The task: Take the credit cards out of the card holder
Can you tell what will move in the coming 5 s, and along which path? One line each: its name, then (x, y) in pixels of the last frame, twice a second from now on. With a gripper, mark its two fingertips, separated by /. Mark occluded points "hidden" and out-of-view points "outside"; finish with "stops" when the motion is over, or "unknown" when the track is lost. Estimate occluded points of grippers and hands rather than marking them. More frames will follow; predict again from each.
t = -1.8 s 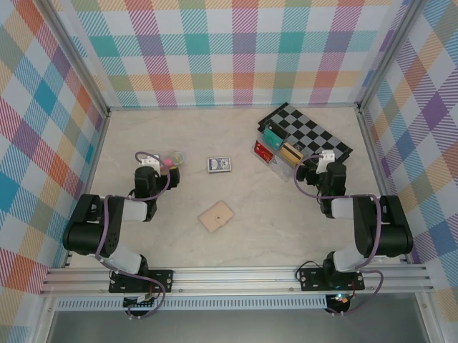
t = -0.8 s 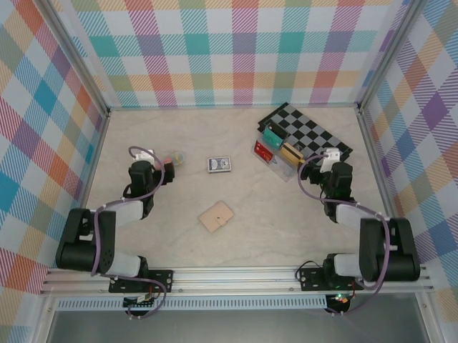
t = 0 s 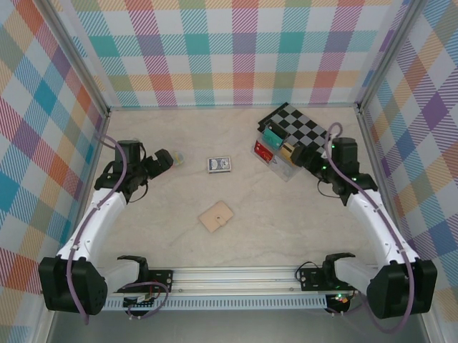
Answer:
tan card holder: (216, 217) (216, 217) (216, 217) (216, 215) (213, 210) (212, 208) (212, 208) (211, 208) (211, 206) stops
robot's left gripper: (141, 165)/(167, 166) (164, 179)/(186, 183) (184, 192)/(199, 197) (194, 206)/(208, 209) (200, 217)/(211, 219) (197, 214)/(207, 214) (198, 216)/(206, 214) (204, 210)/(209, 209) (206, 205)/(208, 205) stops
robot's right gripper: (300, 149)/(321, 160) (243, 193)/(261, 198) (229, 206)/(239, 210) (224, 208)/(233, 212) (212, 192)/(220, 195) (220, 186)/(229, 188) (217, 199)/(222, 200) (215, 200)/(220, 202) (217, 194)/(226, 195) (212, 199)/(218, 200) (214, 199)/(218, 199)

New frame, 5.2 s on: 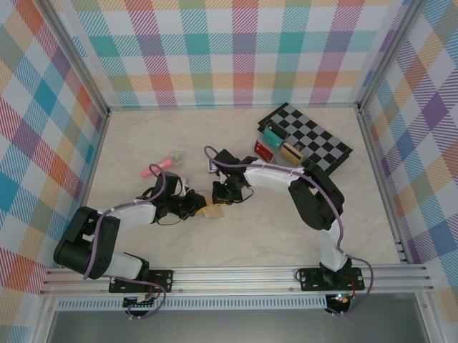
tan card holder: (211, 204) (211, 204) (210, 205) (230, 196) (232, 196) (223, 201) (230, 201) stops
robot's left gripper: (206, 206)/(207, 206) (205, 206)/(207, 206) (202, 207)/(208, 207) (184, 193)/(205, 193) (173, 201)/(195, 201) (192, 198)/(207, 198) (209, 199)/(217, 199) (210, 203)/(220, 203) (220, 200)/(227, 201) (230, 199)/(238, 200) (232, 200)/(238, 201)
robot's right gripper: (216, 198)/(218, 199) (225, 195)/(228, 195) (222, 197)/(226, 197) (234, 183)/(234, 183) (229, 184)/(229, 184) (248, 189)/(249, 189) (256, 195)/(257, 195) (254, 195)/(255, 195) (252, 196)/(252, 197) (250, 197)/(254, 197) (250, 187)/(256, 188)

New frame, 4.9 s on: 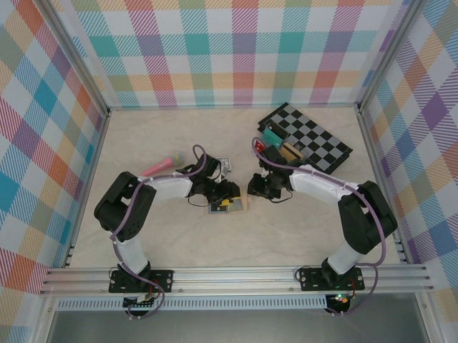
robot's left gripper: (232, 199)/(239, 200) (232, 200)/(238, 201) (232, 197)/(239, 199) (234, 194)/(240, 196) (218, 186)/(227, 187) (206, 199)/(212, 199) (208, 200)/(212, 200) stops
robot's right gripper: (252, 188)/(259, 189) (242, 193)/(244, 193) (246, 200)/(248, 201) (240, 197)/(240, 197) (241, 199)/(242, 200) (226, 190)/(229, 191) (225, 193)/(228, 193) (225, 197)/(227, 198) (226, 197)/(227, 198) (227, 197)/(227, 197) (230, 197)/(231, 198)

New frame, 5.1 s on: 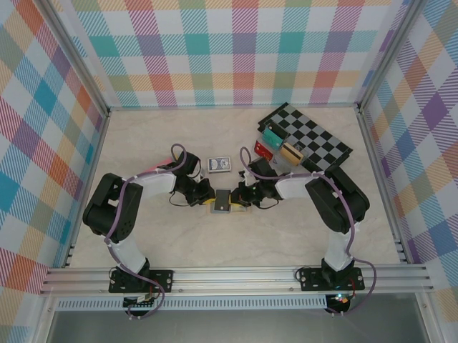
black credit card: (223, 200) (223, 200) (223, 200) (223, 200) (223, 200) (229, 198) (237, 190) (250, 164) (273, 131) (276, 124) (276, 126)
robot's left gripper: (212, 200)/(213, 200) (211, 200)/(213, 200) (214, 196)/(216, 196) (215, 200)/(216, 200) (215, 200)/(216, 200) (215, 199)/(218, 200) (213, 196)/(221, 197) (209, 193)/(220, 195) (189, 188)/(211, 193) stops
robot's right gripper: (231, 197)/(231, 197) (233, 197)/(233, 197) (232, 198)/(233, 198) (230, 198)/(233, 199) (229, 198)/(231, 199) (234, 196)/(234, 196) (242, 189)/(242, 189) (258, 161)/(258, 161) (282, 126)/(282, 126) (286, 119)/(286, 119) (287, 125)/(287, 125)

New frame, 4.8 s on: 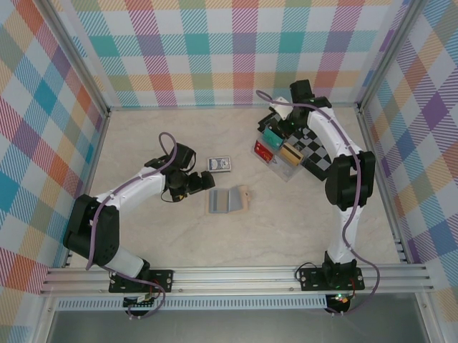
robot's left gripper: (186, 188)/(208, 194) (186, 188)/(208, 194) (185, 189)/(207, 195) (185, 190)/(207, 196) (185, 191)/(207, 196) (185, 193)/(207, 196) (191, 195)/(208, 196) (194, 196)/(206, 196) (206, 197)/(213, 197) (210, 198)/(215, 198) (213, 200)/(218, 200)
robot's right gripper: (286, 124)/(286, 124) (289, 125)/(289, 125) (289, 128)/(289, 128) (289, 128)/(291, 127) (286, 118)/(296, 114) (258, 162)/(268, 162) (224, 194)/(232, 194) (225, 196)/(236, 196) (228, 196)/(235, 196) stops

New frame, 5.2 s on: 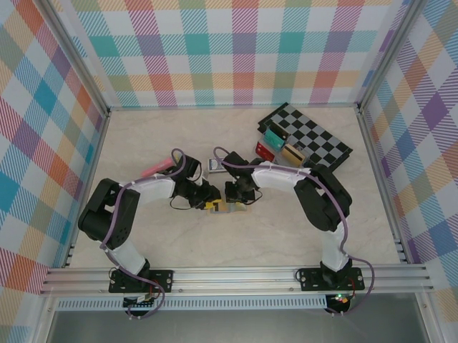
robot's left gripper: (215, 203)/(220, 203) (219, 203)/(221, 203) (232, 197)/(235, 197) (234, 198)/(237, 199) (206, 187)/(210, 187) (209, 194)/(212, 194) (211, 198)/(214, 197) (211, 200)/(213, 200) (210, 200)/(214, 199) (209, 199)/(212, 199) (214, 199)/(217, 199)
robot's right gripper: (231, 196)/(235, 196) (229, 191)/(236, 191) (243, 179)/(251, 181) (244, 180)/(251, 182) (225, 186)/(230, 187) (226, 191)/(230, 192) (227, 194)/(230, 195) (226, 193)/(228, 194) (229, 194)/(229, 194) (229, 193)/(235, 194) (228, 195)/(233, 196)

